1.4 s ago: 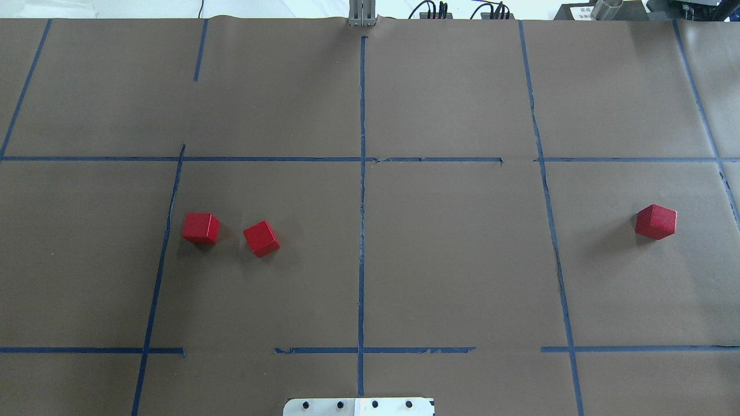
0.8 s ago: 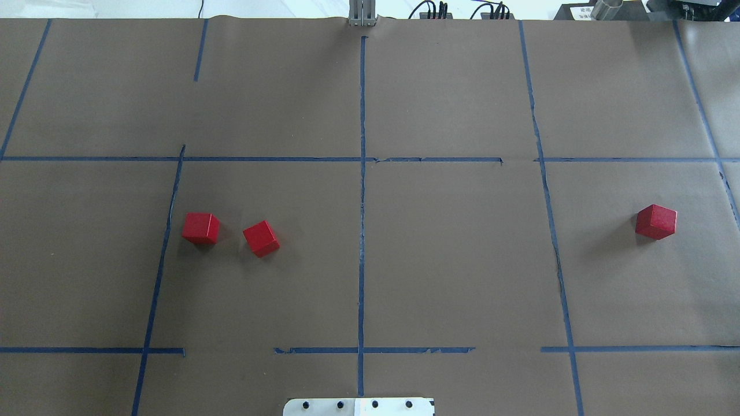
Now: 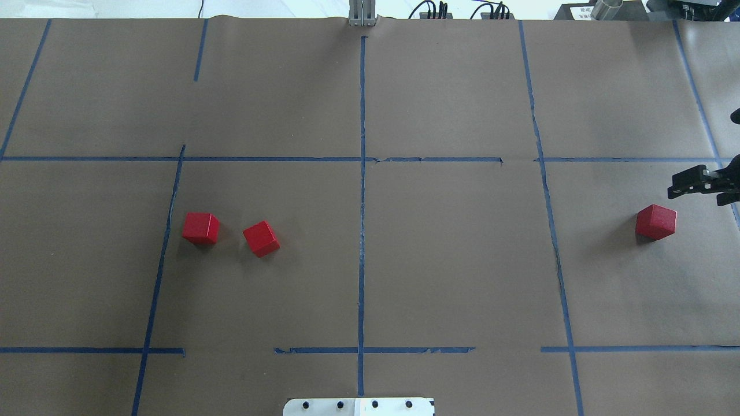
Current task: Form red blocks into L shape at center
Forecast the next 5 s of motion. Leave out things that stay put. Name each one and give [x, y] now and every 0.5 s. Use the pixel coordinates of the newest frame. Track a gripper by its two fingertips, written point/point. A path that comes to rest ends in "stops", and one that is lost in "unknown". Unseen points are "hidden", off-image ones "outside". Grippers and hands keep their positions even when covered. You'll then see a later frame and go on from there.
red cube: [656, 222] [656, 222] [656, 222] [655, 222] [647, 222] [604, 208] [498, 206] [416, 210] [373, 227] [364, 235] [364, 236]
robot's right gripper: [670, 196]/[716, 202] [642, 206]/[684, 214] [638, 212]/[679, 220] [636, 220]/[678, 226] [636, 223]/[660, 226] [591, 210]/[616, 212] [484, 207]/[511, 206] [401, 211]/[427, 210] [358, 230]/[384, 230] [350, 238]/[375, 239] [350, 240]/[375, 240]

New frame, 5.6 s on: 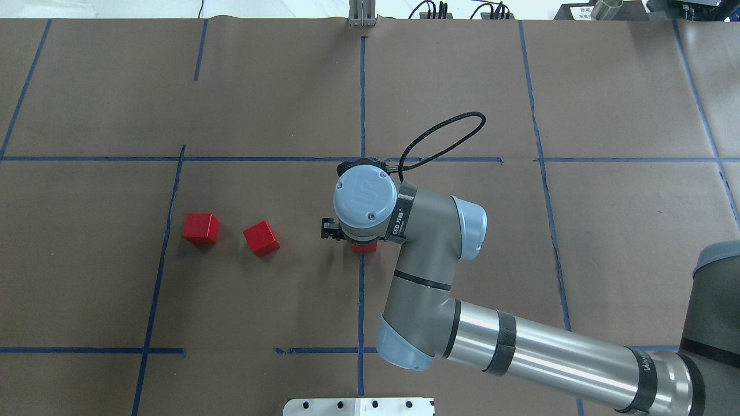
robot's left gripper: outside outside outside outside outside [38, 148]/[88, 150] [154, 201]/[205, 188] [217, 233]/[260, 211] [230, 240]/[270, 217] [232, 250]/[272, 228] [233, 254]/[273, 233]
robot's right gripper: [340, 236]/[383, 236] [349, 196]/[394, 197] [417, 146]/[463, 141] [558, 105]/[599, 91] [711, 122]/outside outside outside outside outside stops

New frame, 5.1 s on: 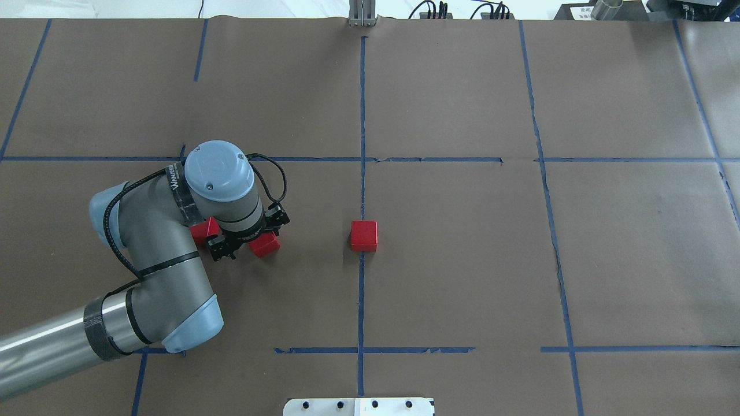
red cube: [261, 238] [256, 243] [264, 222] [293, 198] [340, 183] [359, 187] [362, 198] [363, 204] stops
robot's left gripper: [234, 255]/[274, 235] [243, 253]/[268, 240] [253, 228]/[278, 219] [280, 201]/[306, 200] [330, 182]/[355, 182] [347, 189]/[371, 188] [350, 202]/[374, 201] [351, 207]/[376, 207] [352, 213]/[376, 213] stops

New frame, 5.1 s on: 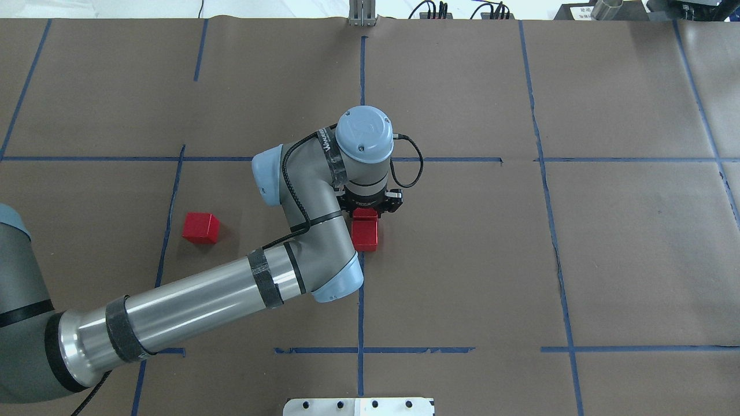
robot's left gripper: [354, 215]/[378, 216] [354, 215]/[378, 216] [347, 213]/[384, 214] [341, 194]/[384, 193] [280, 183]/[324, 180] [205, 193]/[250, 192] [179, 203]/[224, 203] [179, 209]/[223, 210] [184, 223]/[228, 224] stops

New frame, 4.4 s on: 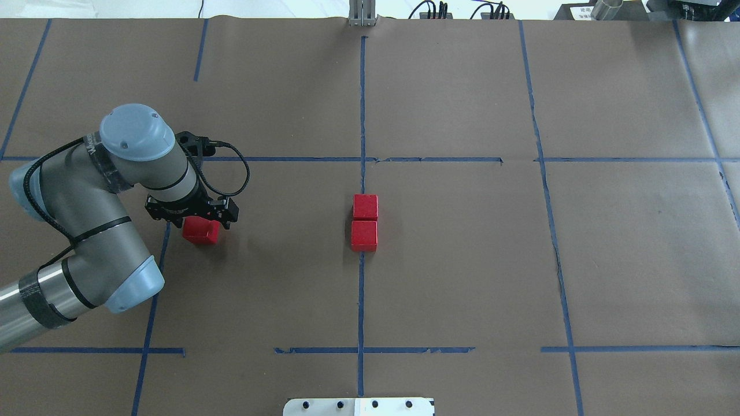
red cube: [201, 228] [201, 228] [201, 229] [201, 229] [199, 229] [199, 201] [220, 173] [261, 170] [297, 183] [324, 198] [336, 204]
robot's left gripper: [183, 226]/[227, 227] [182, 227]/[225, 228] [182, 227]/[222, 228] [180, 224]/[218, 224] [183, 223]/[217, 223] [189, 198]/[216, 198] [203, 170]/[229, 159] [244, 181]/[261, 159] [295, 189]/[303, 165] [319, 215]/[326, 191] [327, 217]/[332, 193]

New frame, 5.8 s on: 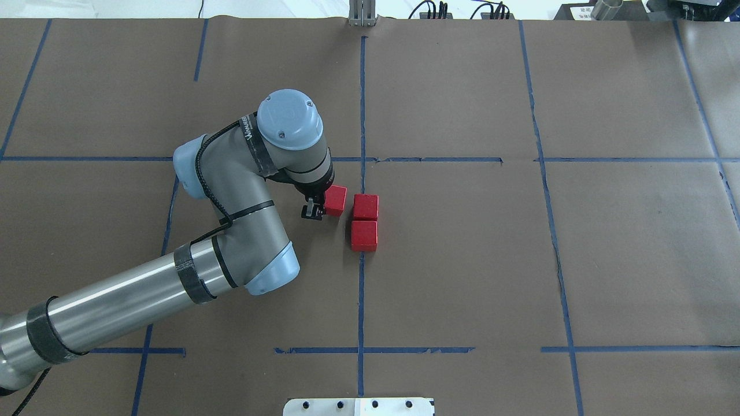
robot's left gripper: [322, 212]/[327, 189] [322, 209]/[326, 186] [321, 211]/[324, 188] [324, 214]/[326, 190] [328, 218]/[330, 194] [331, 226]/[333, 202] [331, 227]/[333, 203] [330, 221]/[331, 198] [331, 221]/[331, 198] [330, 225]/[331, 190] [330, 214]/[331, 173]

